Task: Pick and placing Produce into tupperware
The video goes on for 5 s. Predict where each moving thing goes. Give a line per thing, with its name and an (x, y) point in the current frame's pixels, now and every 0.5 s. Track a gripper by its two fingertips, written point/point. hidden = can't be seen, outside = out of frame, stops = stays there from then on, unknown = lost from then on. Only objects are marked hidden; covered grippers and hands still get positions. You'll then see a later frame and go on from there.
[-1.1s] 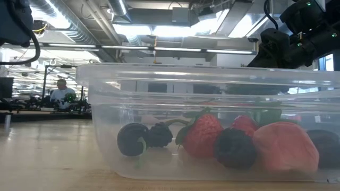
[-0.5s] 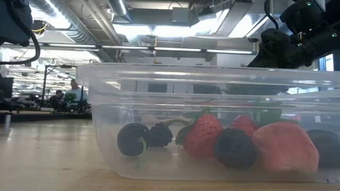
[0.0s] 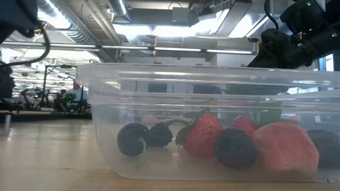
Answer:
yellow lemon: hidden hidden hidden hidden (199, 9) (194, 39) (196, 64) (202, 83) (205, 108) (207, 124) (207, 124)
red strawberry with green leaves: (201, 134) (201, 134) (201, 134) (201, 134) (201, 134) (201, 134) (201, 134) (192, 135) (170, 137) (155, 138) (155, 138)
robot's left gripper: outside (71, 33)/(86, 2) outside outside (197, 30)/(210, 4) (191, 57)/(205, 32) (189, 94)/(204, 75) (196, 100)/(215, 84) (200, 41)/(210, 21) outside outside
robot's right gripper: (240, 77)/(244, 90) (239, 76)/(243, 89) (236, 69)/(240, 83) (236, 67)/(239, 82) (236, 67)/(239, 82) (236, 67)/(239, 82) (235, 66)/(239, 81) (235, 68)/(239, 83) (235, 67)/(239, 82) (229, 45)/(231, 61) (230, 12)/(233, 21)

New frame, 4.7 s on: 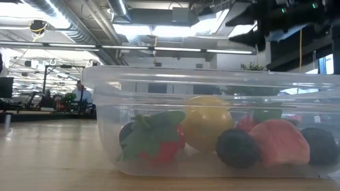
robot's left gripper: outside outside (84, 36)/(88, 31) (78, 44)/(84, 40) (79, 57)/(87, 55) (80, 65)/(88, 64) stops
robot's right gripper: (225, 29)/(228, 43) (241, 14)/(245, 23) (262, 25)/(266, 34) (262, 51)/(269, 58) (261, 54)/(268, 63) (260, 57)/(268, 65) stops

